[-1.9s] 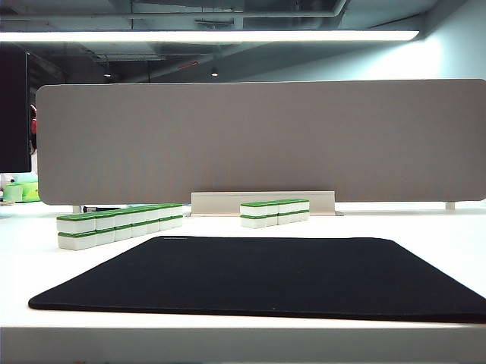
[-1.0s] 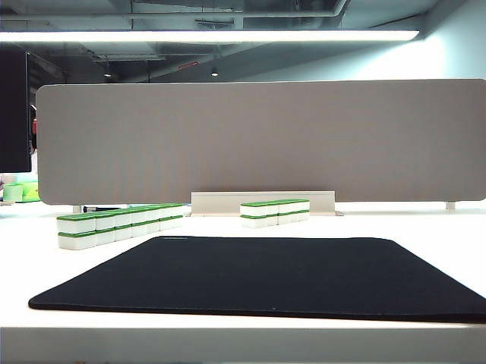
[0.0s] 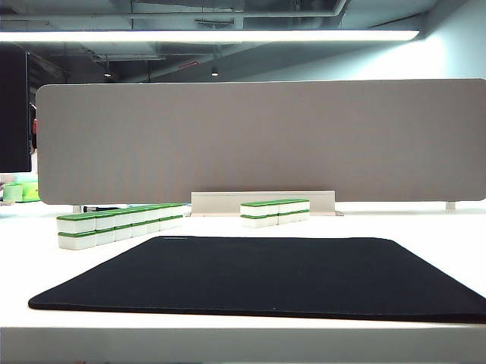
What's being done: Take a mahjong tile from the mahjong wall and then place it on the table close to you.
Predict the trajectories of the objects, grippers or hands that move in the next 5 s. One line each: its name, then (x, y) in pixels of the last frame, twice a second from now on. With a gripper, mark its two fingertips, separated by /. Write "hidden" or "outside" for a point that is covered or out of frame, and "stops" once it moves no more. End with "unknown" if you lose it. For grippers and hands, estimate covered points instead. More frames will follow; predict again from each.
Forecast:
robot's left gripper: outside outside outside outside outside outside outside outside (18, 90)/(18, 90) (44, 101)/(44, 101) (57, 113)/(67, 111)
robot's right gripper: outside outside outside outside outside (429, 24)/(429, 24) (386, 16)/(386, 16) (366, 22)/(366, 22) (365, 21)/(365, 21) (367, 29)/(367, 29) (371, 42)/(371, 42)

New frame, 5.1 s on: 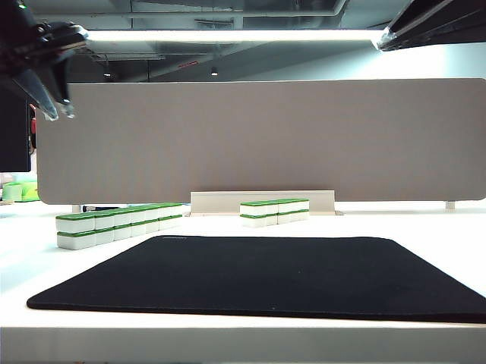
green and white mahjong tile: (76, 224) (76, 224) (76, 224) (76, 224) (76, 224) (76, 224) (76, 224) (75, 224) (72, 215) (135, 194) (224, 181)
green and white mahjong tile: (77, 240) (77, 240) (77, 240) (77, 240) (77, 240) (77, 240) (76, 240) (75, 241) (72, 231) (135, 210) (226, 199)
robot's left gripper: (59, 115)/(73, 112) (62, 150)/(98, 151) (50, 192)/(85, 195) (51, 212)/(85, 217) (54, 231)/(87, 237) (55, 238)/(88, 244) (59, 240)/(88, 245) (64, 244)/(85, 247) (59, 233)/(81, 235) (122, 209)/(143, 211) (225, 202)/(244, 206)

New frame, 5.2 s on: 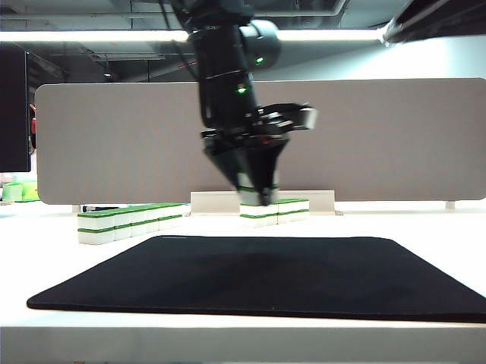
green and white mahjong tile: (257, 179) (311, 203) (328, 240) (338, 239) stops
green and white mahjong tile: (259, 196) (313, 225) (329, 264) (340, 262) stops
robot's left gripper: (252, 198)/(270, 202) (313, 226)/(330, 233) (319, 265)/(336, 275) (332, 261)/(351, 272) (326, 268)/(349, 282) (288, 265)/(315, 285) (249, 206)/(274, 218) (161, 192)/(180, 209) (97, 156)/(121, 170) (86, 167)/(118, 167) (80, 198)/(113, 197)
robot's right gripper: (379, 29)/(379, 29) (422, 11)/(422, 11) (423, 16)/(423, 16) (423, 16)/(423, 16) (423, 16)/(423, 16) (423, 16)/(423, 16) (423, 16)/(423, 16) (433, 48)/(433, 48) stops

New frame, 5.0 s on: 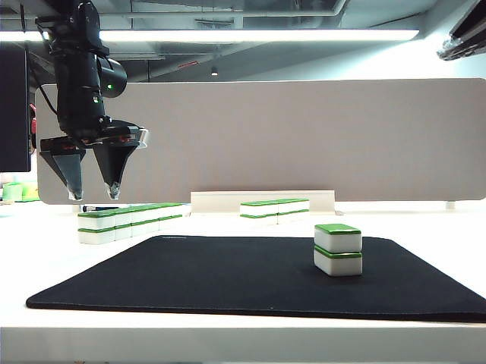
green and white mahjong tile: (96, 221) (96, 221) (96, 221) (95, 221) (93, 222) (86, 222) (123, 206) (198, 207) (262, 223) (283, 235) (286, 237)
green and white mahjong tile: (96, 236) (96, 236) (96, 236) (96, 236) (93, 237) (86, 238) (124, 222) (199, 224) (263, 243) (284, 256) (287, 259)
robot's left gripper: (81, 198)/(114, 197) (82, 215)/(114, 216) (81, 229)/(113, 232) (84, 238)/(110, 240) (88, 239)/(105, 240) (80, 241)/(97, 242) (115, 221)/(133, 219) (197, 224)/(210, 225) (261, 249)/(271, 251) (283, 266)/(294, 269) (284, 268)/(294, 271)

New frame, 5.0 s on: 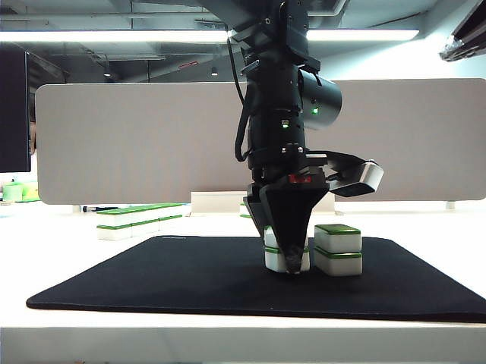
robot's left gripper: (284, 268)/(295, 271) (286, 264)/(297, 269) (281, 264)/(298, 272) (267, 266)/(286, 275) (247, 231)/(263, 242) (220, 143)/(229, 148) (147, 29)/(151, 29) outside outside outside (24, 11)/(30, 11)
robot's right gripper: (436, 52)/(436, 52) (436, 52)/(436, 52) (436, 52)/(436, 52) (436, 52)/(436, 52) (436, 52)/(436, 52) (441, 58)/(441, 58) stops

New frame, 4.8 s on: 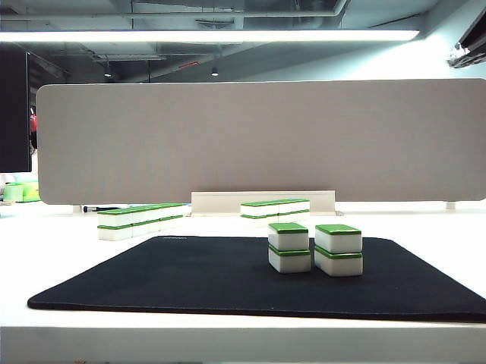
robot's right gripper: (443, 60)/(443, 60) (443, 60)/(443, 60) (443, 60)/(443, 60) (443, 60)/(443, 60) (443, 60)/(443, 60) (444, 63)/(444, 63) outside outside outside outside outside

